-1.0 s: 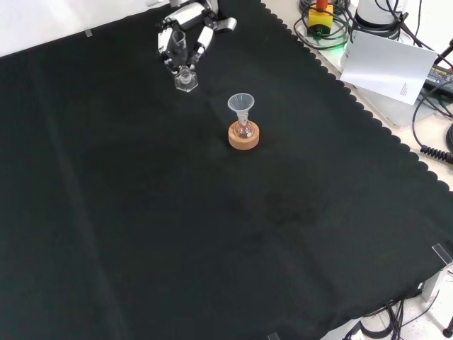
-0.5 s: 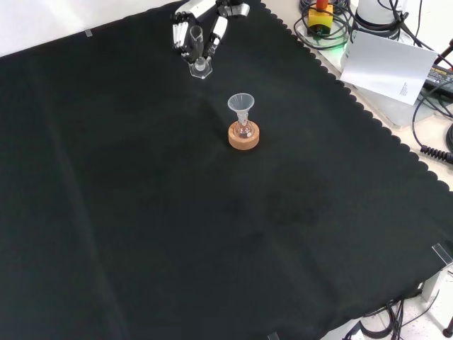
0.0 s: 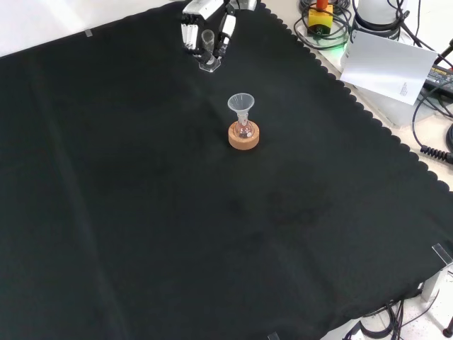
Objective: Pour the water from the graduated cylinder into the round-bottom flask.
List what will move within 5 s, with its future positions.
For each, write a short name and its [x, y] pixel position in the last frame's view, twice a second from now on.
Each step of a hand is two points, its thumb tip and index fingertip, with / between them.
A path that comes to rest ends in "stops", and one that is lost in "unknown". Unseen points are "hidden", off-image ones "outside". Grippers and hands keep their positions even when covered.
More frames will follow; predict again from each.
clear graduated cylinder: [209, 50] [228, 63] [232, 60] [233, 54] [234, 57] [235, 63] [237, 66] stops
white five-fingered robot hand: [218, 54]/[202, 57] [239, 71]/[223, 76] [245, 68]/[229, 76] [247, 60]/[230, 71] [247, 62]/[231, 74] [247, 66]/[231, 79] [248, 69]/[232, 83] [248, 71]/[232, 85] [247, 70]/[231, 85] stops

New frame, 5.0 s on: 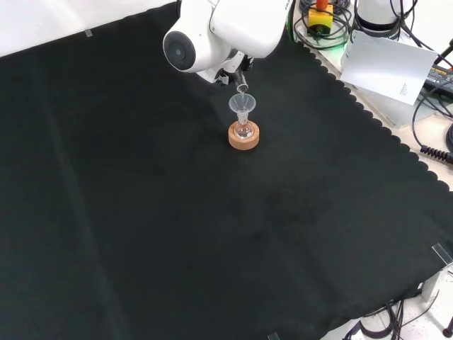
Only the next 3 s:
clear graduated cylinder: [237, 68] [236, 67] [236, 68] [235, 68] [231, 67] [226, 64] [221, 61]
white five-fingered robot hand: [246, 67]/[230, 81] [245, 66]/[229, 80] [245, 67]/[229, 81] [244, 67]/[228, 82] [240, 67]/[224, 81] [236, 66]/[220, 79] [232, 64]/[216, 76]

